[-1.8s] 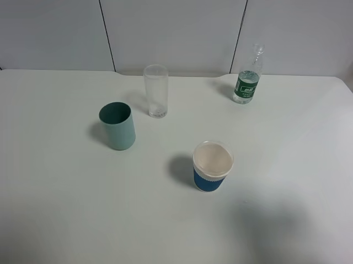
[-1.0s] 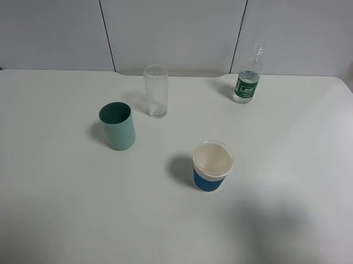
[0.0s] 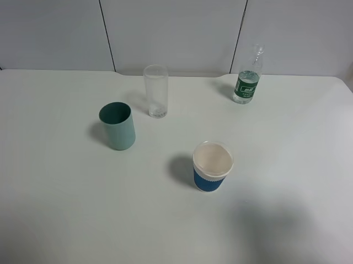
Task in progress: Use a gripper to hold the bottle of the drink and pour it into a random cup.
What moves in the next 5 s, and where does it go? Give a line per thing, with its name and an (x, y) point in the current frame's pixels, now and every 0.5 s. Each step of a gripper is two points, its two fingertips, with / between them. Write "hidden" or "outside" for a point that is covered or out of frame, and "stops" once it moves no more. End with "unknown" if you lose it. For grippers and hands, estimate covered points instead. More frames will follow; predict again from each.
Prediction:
black robot gripper: outside outside outside outside outside outside outside (312, 104)/(302, 97) (277, 111)/(269, 104) (265, 113)/(259, 104) (258, 107)/(253, 97)

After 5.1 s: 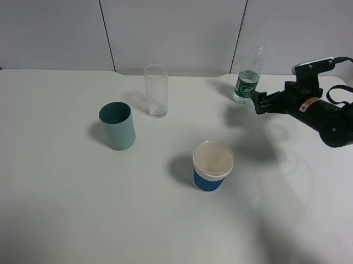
clear plastic bottle with green label: (249, 76) (249, 76) (249, 76) (249, 76) (246, 74) (241, 71) (248, 62) (249, 49) (244, 44) (232, 28) (218, 48)
black robot gripper: (256, 105)/(252, 95) (246, 100)/(244, 90) (241, 93)/(242, 83) (235, 90)/(238, 81) (233, 91)/(236, 82) (229, 88)/(232, 80) (234, 80)/(237, 73) (232, 69)/(235, 62) (227, 64)/(231, 57) (216, 50)/(220, 43) (205, 71)/(208, 63)

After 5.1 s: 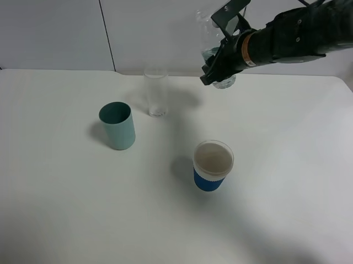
clear plastic bottle with green label: (216, 52) (194, 44) (193, 43) (191, 43) (187, 43) (182, 42) (184, 43) (186, 42) (188, 41) stops
black robot gripper: (203, 75)/(206, 67) (182, 67)/(185, 58) (185, 65)/(187, 57) (187, 65)/(188, 56) (183, 65)/(184, 56) (181, 65)/(181, 56) (185, 65)/(185, 56) (190, 64)/(189, 55) (193, 64)/(192, 54) (197, 63)/(195, 53) (198, 63)/(196, 53)

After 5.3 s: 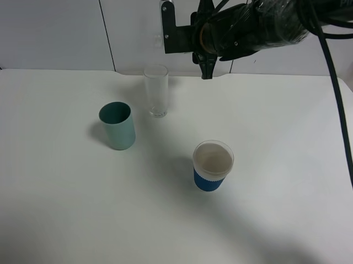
clear plastic bottle with green label: (190, 40) (190, 41) (191, 40) (192, 40) (192, 40) (195, 39) (197, 38) stops
black robot gripper: (199, 63)/(197, 53) (201, 63)/(199, 53) (203, 62)/(201, 52) (203, 62)/(201, 52) (204, 61)/(202, 52) (206, 61)/(204, 51) (209, 60)/(206, 51) (210, 59)/(208, 50) stops

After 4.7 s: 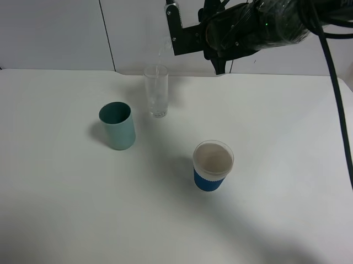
clear plastic bottle with green label: (199, 37) (199, 37) (199, 37) (199, 37) (199, 37) (199, 37) (198, 33) (195, 33) stops
black robot gripper: (211, 58)/(208, 50) (212, 58)/(209, 50) (212, 58)/(209, 50) (212, 58)/(209, 50) (212, 58)/(209, 50) (212, 58)/(209, 50) (211, 54)/(208, 45) (208, 54)/(206, 45) stops

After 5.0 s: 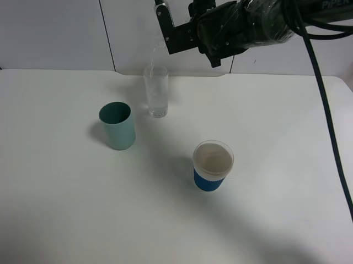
black robot gripper: (206, 52)/(204, 44) (208, 51)/(205, 43) (208, 51)/(205, 43) (209, 51)/(206, 42) (211, 50)/(207, 42) (211, 49)/(208, 41) (213, 49)/(209, 41) (214, 48)/(210, 40) (214, 47)/(210, 39) (210, 48)/(206, 41) (202, 52)/(200, 43)

